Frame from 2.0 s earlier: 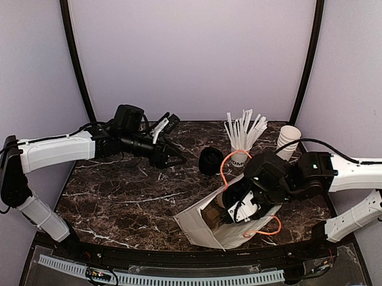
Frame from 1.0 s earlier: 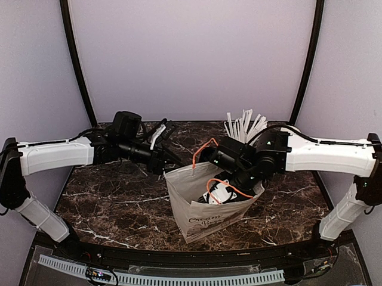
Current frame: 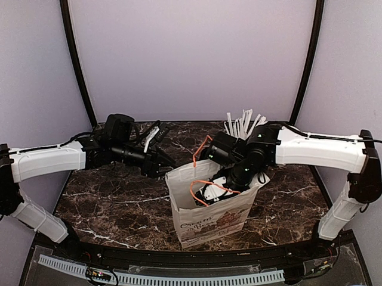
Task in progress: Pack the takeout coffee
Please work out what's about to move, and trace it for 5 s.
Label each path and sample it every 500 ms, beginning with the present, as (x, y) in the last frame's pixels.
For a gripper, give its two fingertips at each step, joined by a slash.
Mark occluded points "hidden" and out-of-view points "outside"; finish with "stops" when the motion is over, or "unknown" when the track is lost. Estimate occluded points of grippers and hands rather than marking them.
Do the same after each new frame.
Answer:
white paper bag with orange handles: (213, 203) (212, 203) (211, 201) (211, 200) (212, 201) (212, 201) (215, 206) (218, 206) (219, 206) (219, 204) (217, 194)
coffee cup with black lid: hidden hidden hidden hidden hidden hidden hidden (226, 207) (227, 206) (228, 204) (226, 195)
robot's left gripper: (175, 163)/(178, 170) (174, 163)/(178, 169) (174, 163)/(178, 169) (172, 162)/(176, 169) (171, 163)/(174, 170) (170, 165)/(174, 172) (167, 159)/(171, 167) (165, 145)/(167, 153) (187, 162)/(192, 170) (192, 165)/(192, 166) (191, 159)/(191, 159)
robot's right gripper: (229, 211)/(220, 192) (228, 211)/(219, 193) (226, 211)/(219, 192) (226, 211)/(217, 188) (228, 214)/(217, 187) (225, 210)/(213, 183) (224, 206)/(213, 177) (229, 203)/(218, 173) (232, 203)/(220, 173) (230, 196)/(219, 163) (224, 154)/(220, 116)

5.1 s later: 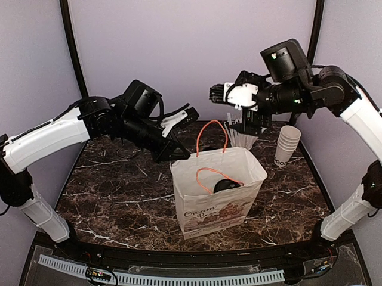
white paper bag with orange handles: (216, 191) (214, 193) (215, 198) (212, 190) (205, 171) (202, 165) stops
coffee cup with black lid: (225, 193) (220, 186) (221, 190) (222, 190) hidden hidden hidden hidden hidden hidden hidden
white paper-wrapped straw: (249, 138) (249, 138) (249, 138) (249, 138) (249, 138) (249, 138) (249, 138) (250, 120) (244, 87) hidden hidden
robot's left gripper: (188, 155)/(188, 156) (188, 159)/(188, 159) (194, 184)/(194, 184) (192, 171)/(192, 171) (185, 144)/(188, 147) (175, 118)/(181, 126) (168, 116)/(175, 124) (167, 120)/(174, 128) (156, 119)/(165, 128) (138, 115)/(149, 124) (130, 121)/(145, 131)
robot's right gripper: (231, 126)/(233, 89) (255, 118)/(263, 89) (257, 126)/(264, 98) (254, 118)/(262, 90) (254, 126)/(260, 105) (253, 128)/(260, 115) (254, 129)/(256, 126) (260, 102)/(260, 102) (270, 61)/(270, 61) (237, 111)/(237, 110) (236, 87)/(248, 66)

